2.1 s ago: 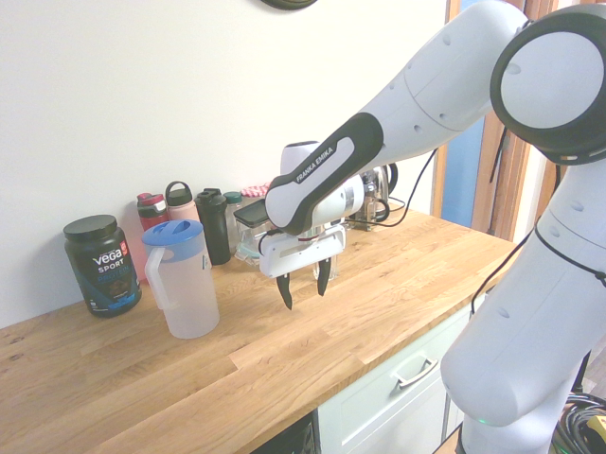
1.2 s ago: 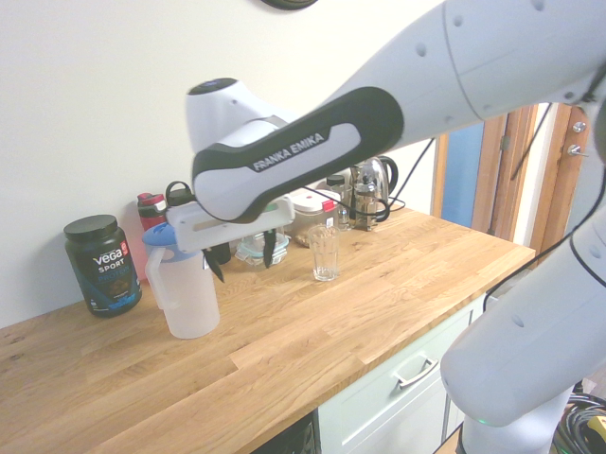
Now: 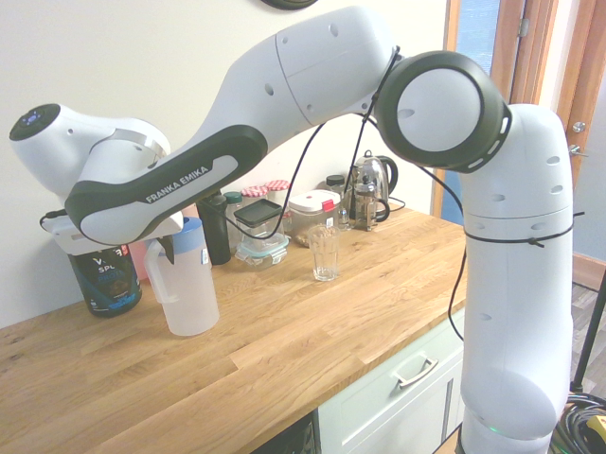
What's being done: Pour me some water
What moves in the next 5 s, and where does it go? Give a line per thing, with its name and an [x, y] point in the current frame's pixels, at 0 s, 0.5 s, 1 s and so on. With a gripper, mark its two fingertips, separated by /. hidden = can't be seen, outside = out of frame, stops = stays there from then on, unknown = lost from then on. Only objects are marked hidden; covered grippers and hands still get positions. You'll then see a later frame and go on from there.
translucent pitcher with blue lid: [183, 277] [181, 279] [181, 279] [170, 280] [164, 273] [181, 264] [244, 253] [334, 217] [378, 203] [390, 206] [379, 214]
white robot gripper with black fingers: [128, 264]/[173, 264] [121, 270]/[165, 277] [125, 271]/[164, 281] [143, 276]/[158, 281] [149, 265]/[161, 267] [175, 250]/[189, 247] [251, 233]/[262, 226] [346, 193]/[348, 187] [388, 176]/[389, 171] [398, 178]/[399, 174] [379, 188]/[379, 184]

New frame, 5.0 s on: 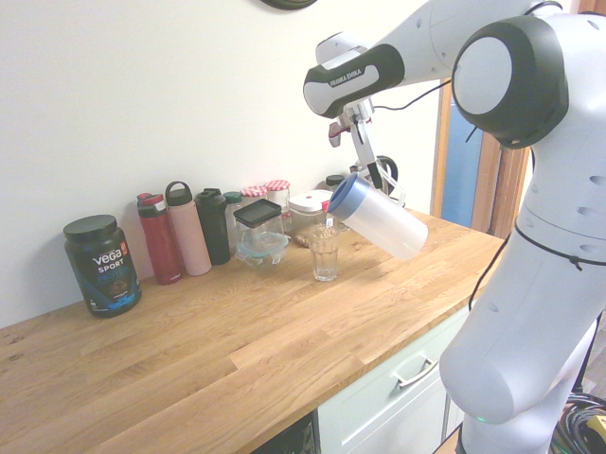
translucent pitcher with blue lid: [379, 214] [381, 208] [377, 206] [372, 204] [361, 186] [333, 178] [215, 222] [205, 240] [185, 274] [187, 281] [188, 288]
white robot gripper with black fingers: [379, 188]/[379, 184] [376, 184]/[376, 180] [372, 182]/[373, 177] [367, 179]/[370, 175] [367, 160]/[372, 156] [345, 149]/[355, 144] [223, 201]/[237, 194] [204, 227]/[218, 221] [181, 267]/[196, 262] [181, 275]/[197, 271] [182, 283]/[198, 279]

